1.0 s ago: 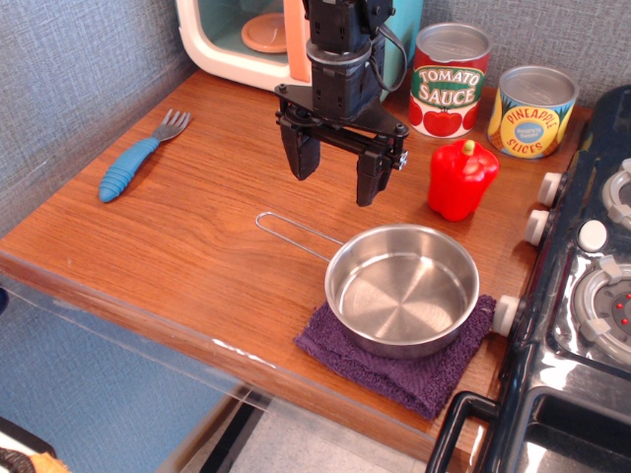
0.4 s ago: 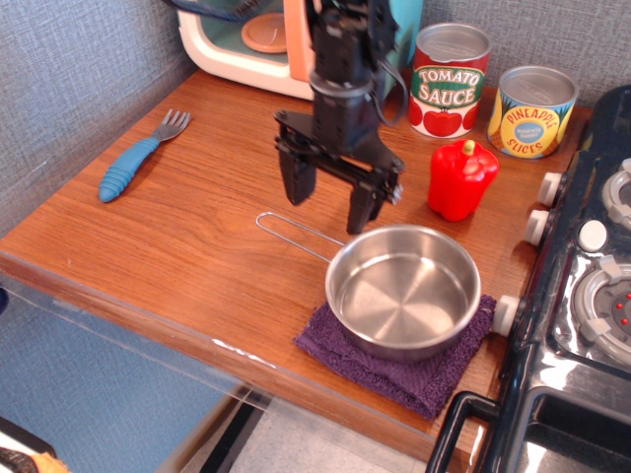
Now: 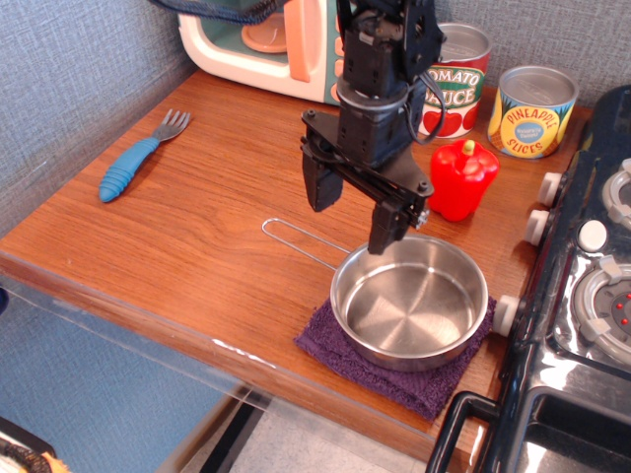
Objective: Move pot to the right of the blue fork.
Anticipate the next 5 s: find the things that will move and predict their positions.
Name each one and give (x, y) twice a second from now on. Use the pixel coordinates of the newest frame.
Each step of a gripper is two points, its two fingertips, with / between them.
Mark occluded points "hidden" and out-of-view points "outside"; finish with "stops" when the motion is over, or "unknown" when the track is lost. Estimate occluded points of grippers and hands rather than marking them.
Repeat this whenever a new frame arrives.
small steel pot: (406, 301) (408, 300) (409, 294) (408, 291) (409, 297) (409, 302) (396, 262) (381, 210) (365, 158) (307, 137) (273, 140)
black robot gripper: (319, 209)/(377, 252) (334, 234)/(384, 276) (349, 256)/(385, 288) (356, 256)/(387, 285) (356, 253)/(395, 291) (357, 251)/(403, 297) (345, 217)/(382, 254) (330, 176)/(354, 198) (315, 135)/(325, 143) (267, 118)/(277, 125) (240, 123)/(248, 130)

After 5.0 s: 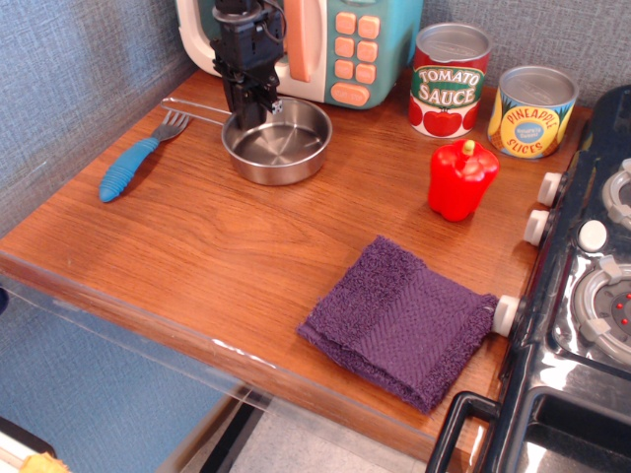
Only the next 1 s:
black robot gripper: (240, 123)/(248, 130) (218, 78)/(250, 97) (204, 66)/(264, 88)

